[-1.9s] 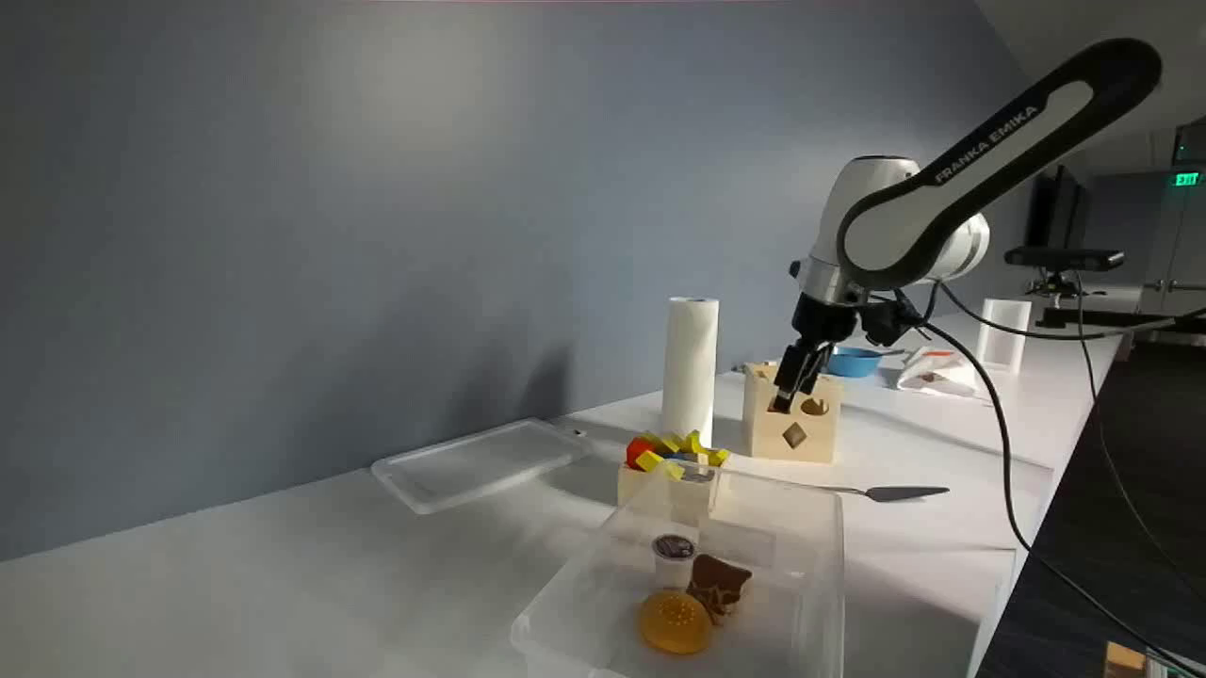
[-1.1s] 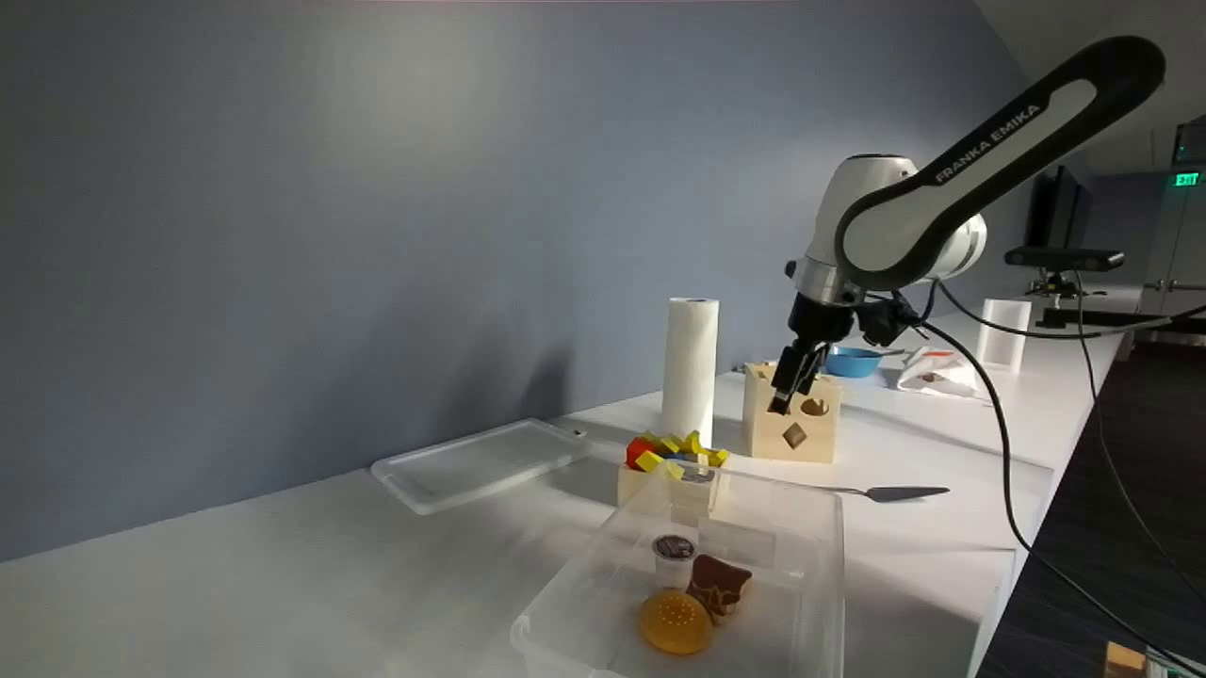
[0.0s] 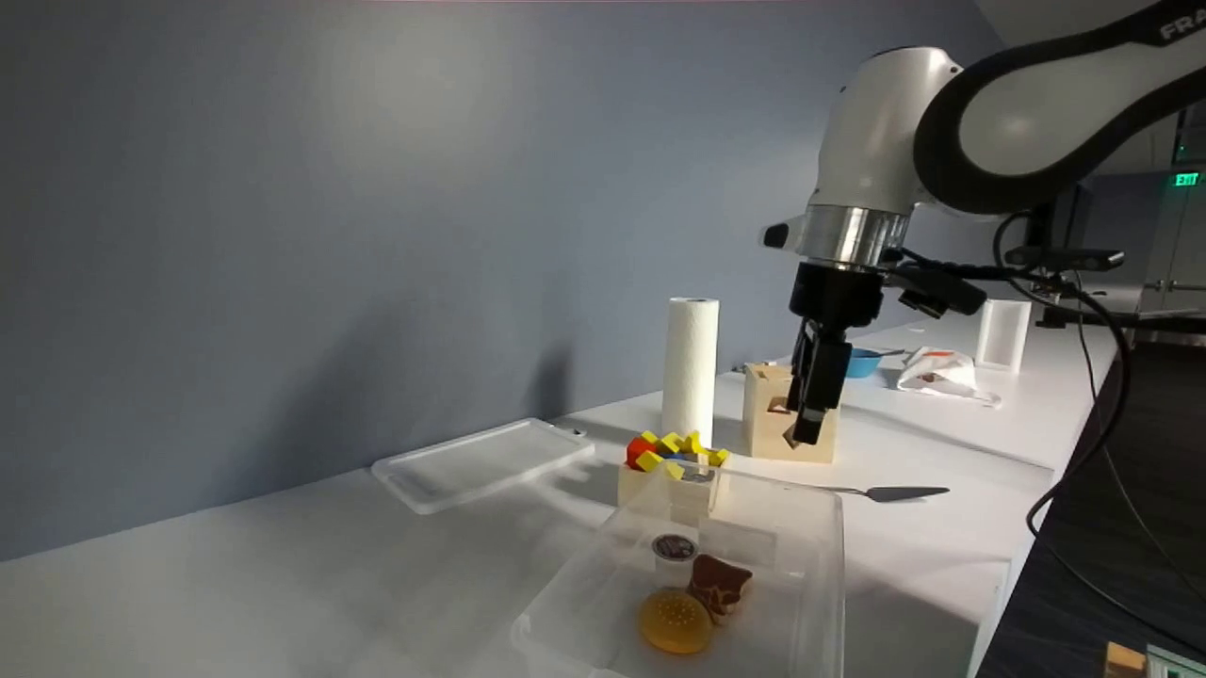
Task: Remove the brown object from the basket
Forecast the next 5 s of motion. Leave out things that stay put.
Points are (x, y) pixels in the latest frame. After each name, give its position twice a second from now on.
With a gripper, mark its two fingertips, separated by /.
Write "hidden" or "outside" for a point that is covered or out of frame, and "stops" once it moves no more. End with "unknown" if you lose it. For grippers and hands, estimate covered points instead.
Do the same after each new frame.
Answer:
gripper: (796, 410)/(802, 439) (797, 415)/(808, 446) (772, 468)/(817, 511) (743, 506)/(795, 558) (725, 542)/(777, 601) (712, 554)/(763, 613) (707, 549)/(759, 608) (698, 551)/(751, 607) (686, 560)/(743, 616) (673, 565)/(732, 621) (680, 579)/(731, 623)

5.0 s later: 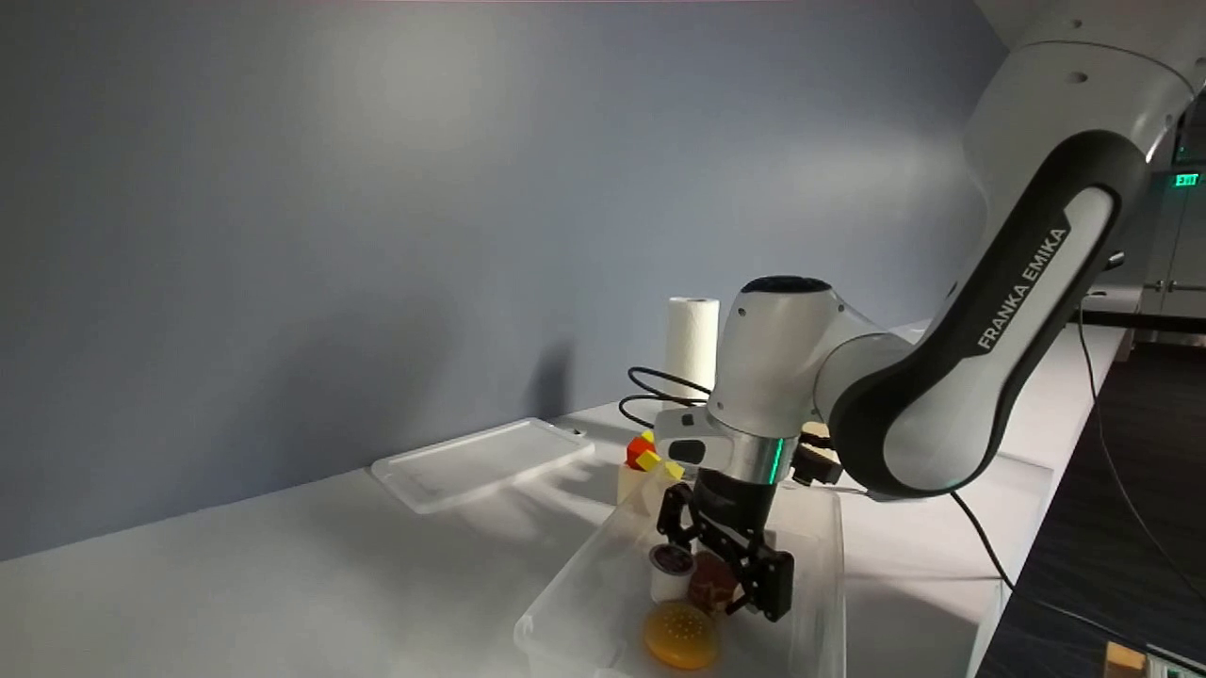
brown toy toast slice: (712, 584) (697, 560) (685, 529) (673, 473) (684, 377) (761, 375) (786, 407) (804, 453) (799, 490) (784, 498) (769, 506)
gripper: (680, 579)/(731, 623) (672, 568)/(712, 604) (662, 525)/(697, 559) (645, 478)/(677, 515) (662, 363)/(678, 393) (748, 363)/(756, 389) (766, 395)/(773, 419) (786, 443)/(797, 468) (784, 479)/(793, 504) (774, 498)/(778, 524) (754, 497)/(751, 521)

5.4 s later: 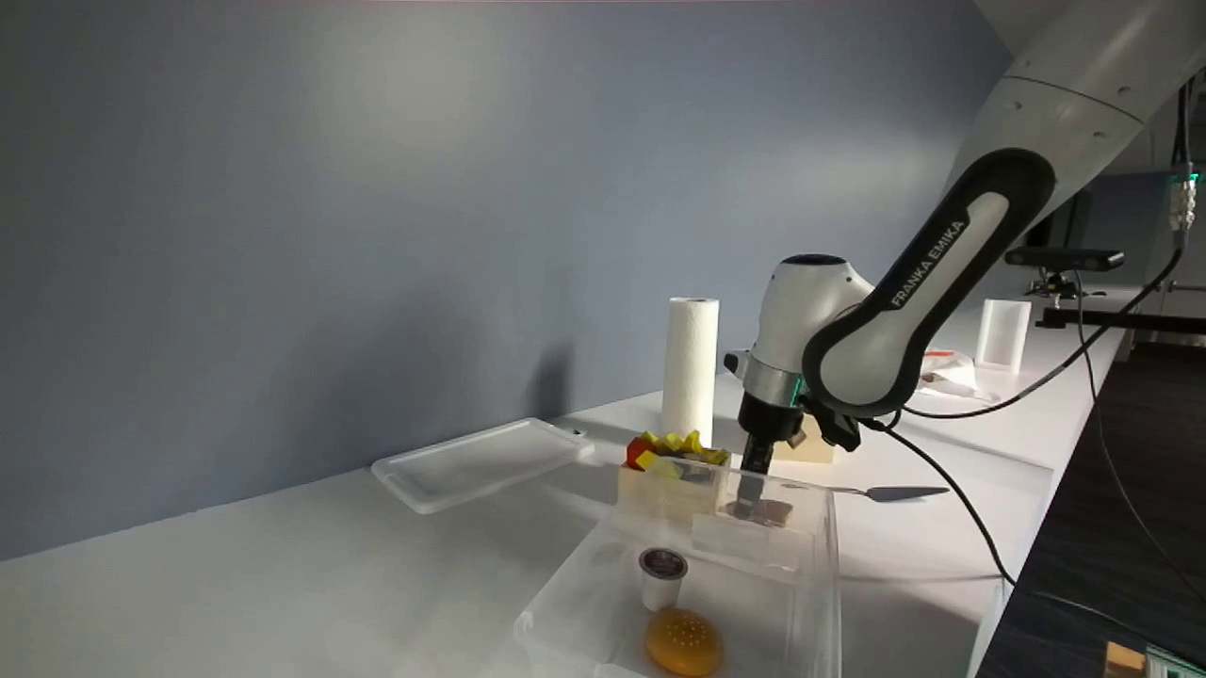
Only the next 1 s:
gripper: (748, 485)/(742, 513) (773, 436)/(771, 469) (801, 385)/(811, 414)

